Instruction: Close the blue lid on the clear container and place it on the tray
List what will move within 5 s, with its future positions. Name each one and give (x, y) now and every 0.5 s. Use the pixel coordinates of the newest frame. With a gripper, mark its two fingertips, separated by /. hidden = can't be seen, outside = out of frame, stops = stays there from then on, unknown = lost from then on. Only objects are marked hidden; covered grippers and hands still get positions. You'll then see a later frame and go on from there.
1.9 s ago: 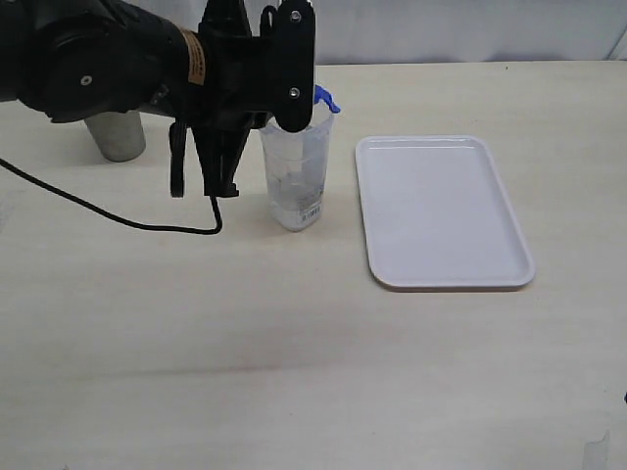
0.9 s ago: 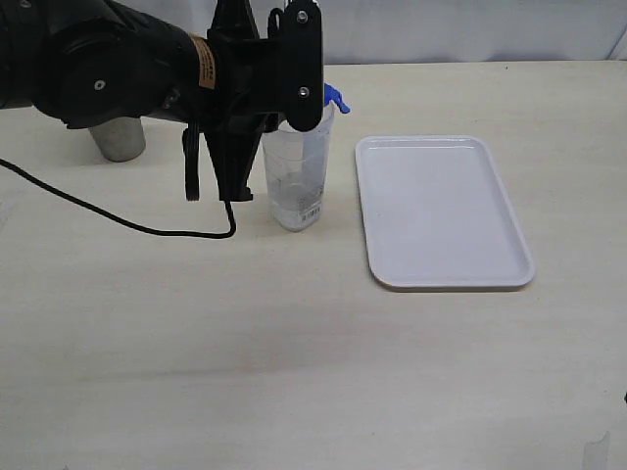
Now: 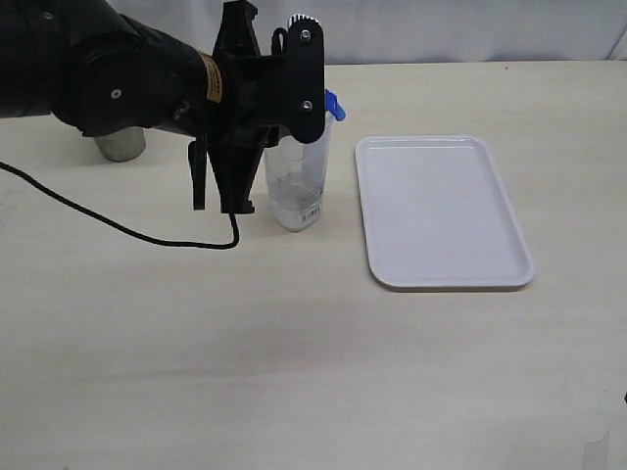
blue lid: (291, 101) (296, 99) (295, 101) (295, 102) (304, 107) (304, 111) (298, 109) (294, 106) stops
robot's left gripper: (288, 124)/(288, 127) (293, 120)/(293, 123) (289, 124)/(289, 127) (293, 122)/(293, 125) (293, 124)/(293, 127) (299, 137)/(299, 140) (298, 133)/(298, 136) (293, 125)/(293, 128) (292, 125)/(292, 127) (290, 115)/(289, 145) (295, 96)/(296, 154)

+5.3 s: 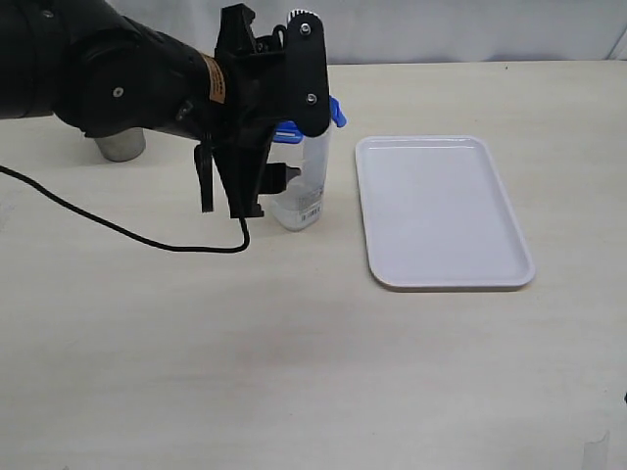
robot's left gripper: (291, 89)/(296, 169) (232, 50)/(247, 138) (141, 5)/(170, 56) (160, 9)/(160, 9) outside (192, 61)/(192, 61) (217, 87)/(217, 87) (217, 85)/(217, 85) (240, 95)/(240, 95) (248, 102)/(248, 102) (253, 114)/(253, 114)
robot's right gripper: outside outside outside outside outside outside outside (386, 103)/(389, 101) (360, 147)/(362, 144) (353, 147)/(354, 144) (356, 127)/(357, 125)

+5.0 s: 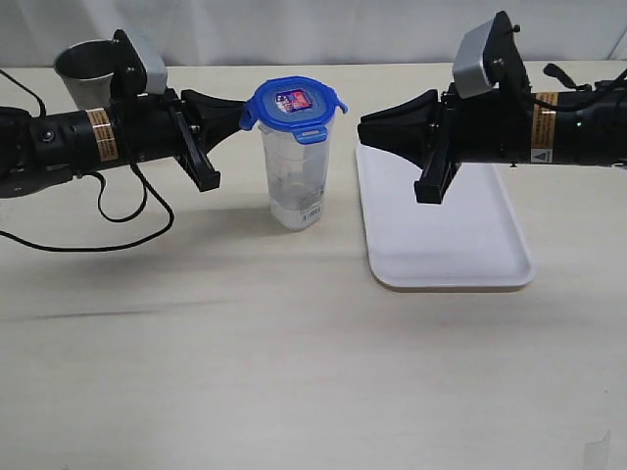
robot's left gripper: (253, 114)/(253, 114) (241, 106)/(241, 106) (242, 108)/(242, 108) (248, 116)/(248, 116) (250, 124)/(250, 124) (220, 126)/(220, 126) (224, 163)/(224, 163) (234, 152)/(270, 203) (262, 145)/(304, 197) (277, 140)/(318, 189) (295, 140)/(334, 192)
robot's right gripper: (356, 127)/(357, 125) (357, 133)/(359, 131) (355, 137)/(357, 135) (354, 137)/(356, 135) (355, 133)/(357, 130) (386, 105)/(388, 103) (432, 80)/(435, 78) (432, 80)/(435, 78) (428, 84)/(431, 82) stops

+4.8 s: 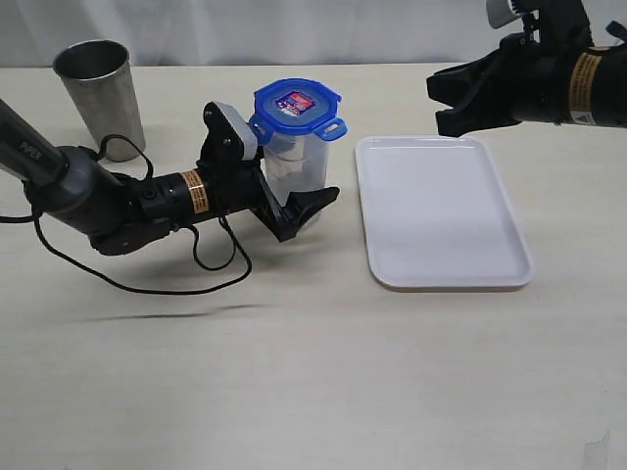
blue lid: (297, 108) (300, 110) (296, 116) (285, 124) (274, 132) (269, 134) (263, 133) (255, 133) (255, 133) (260, 133) (261, 133)
clear container: (296, 166) (298, 166) (296, 171) (286, 180) (277, 189) (273, 193) stops
robot's left gripper: (295, 139)/(335, 191) (299, 146)/(328, 185) (299, 153)/(325, 194) (287, 175)/(300, 221) (287, 175)/(300, 221) stops
robot's right gripper: (427, 84)/(430, 83) (427, 84)/(430, 83) (392, 67)/(404, 62) outside (388, 52)/(421, 53) (284, 111)/(316, 113) (282, 131)/(311, 132) (261, 147)/(288, 155) (259, 139)/(293, 144) (282, 130)/(320, 125) (280, 103)/(319, 98)

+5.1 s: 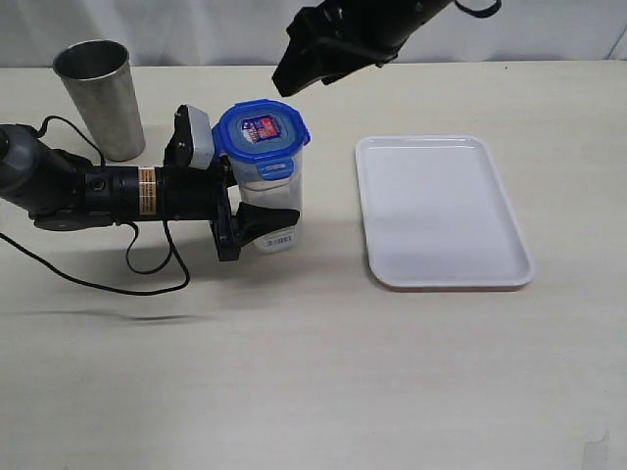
blue lid: (261, 133) (261, 133) (261, 131) (262, 130) (262, 132) (259, 149) (256, 167) (257, 186) (267, 203) (263, 207) (265, 198)
clear container: (268, 191) (268, 191) (267, 188) (265, 186) (263, 185) (260, 189) (256, 193) (256, 200) (263, 211) stops
robot's left gripper: (284, 172)/(297, 217) (284, 172)/(297, 216) (284, 171)/(297, 215) (281, 170)/(296, 212) (278, 166)/(294, 208) (271, 161)/(289, 200) (273, 172)/(277, 225) (288, 180)/(284, 240) (296, 188)/(290, 248) (296, 192)/(289, 252) (296, 193)/(287, 255)
robot's right gripper: (279, 85)/(319, 80) (262, 100)/(278, 57) (277, 155)/(276, 112) (273, 171)/(270, 129) (273, 175)/(269, 138) (258, 170)/(254, 134) (254, 183)/(266, 133) (268, 150)/(283, 105) (272, 181)/(283, 144) (264, 193)/(274, 158) (265, 221)/(275, 188)

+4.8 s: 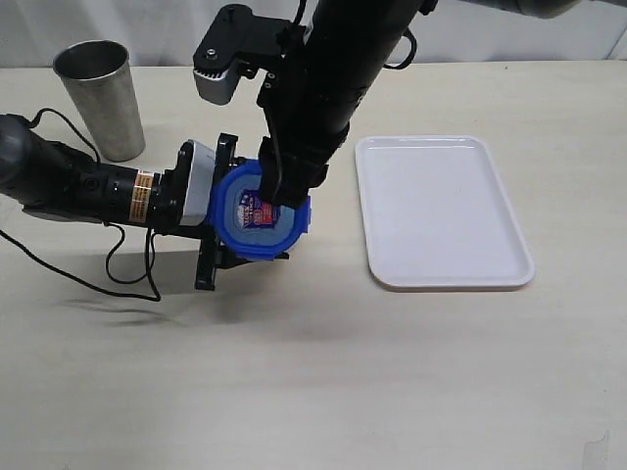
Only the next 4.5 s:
blue lid: (260, 210) (272, 182) (284, 154) (295, 144) (305, 144) (312, 145) (312, 144) (310, 138) (310, 135) (315, 136)
clear container: (258, 215) (261, 206) (264, 197) (269, 192) (275, 190) (278, 188) (277, 186) (275, 181) stops
robot's left gripper: (296, 193)/(288, 254) (294, 188)/(290, 249) (287, 171)/(295, 222) (287, 172)/(296, 220) (293, 176)/(303, 223) (291, 173)/(303, 220) (291, 172)/(303, 219) (289, 169)/(302, 215) stops
robot's right gripper: (265, 210)/(274, 176) (274, 208)/(285, 176) (291, 145)/(310, 117) (314, 145)/(338, 120) (337, 142)/(364, 121) (268, 112)/(302, 101) (265, 138)/(299, 126) (261, 143)/(287, 127) (268, 149)/(292, 132) (268, 145)/(291, 126)

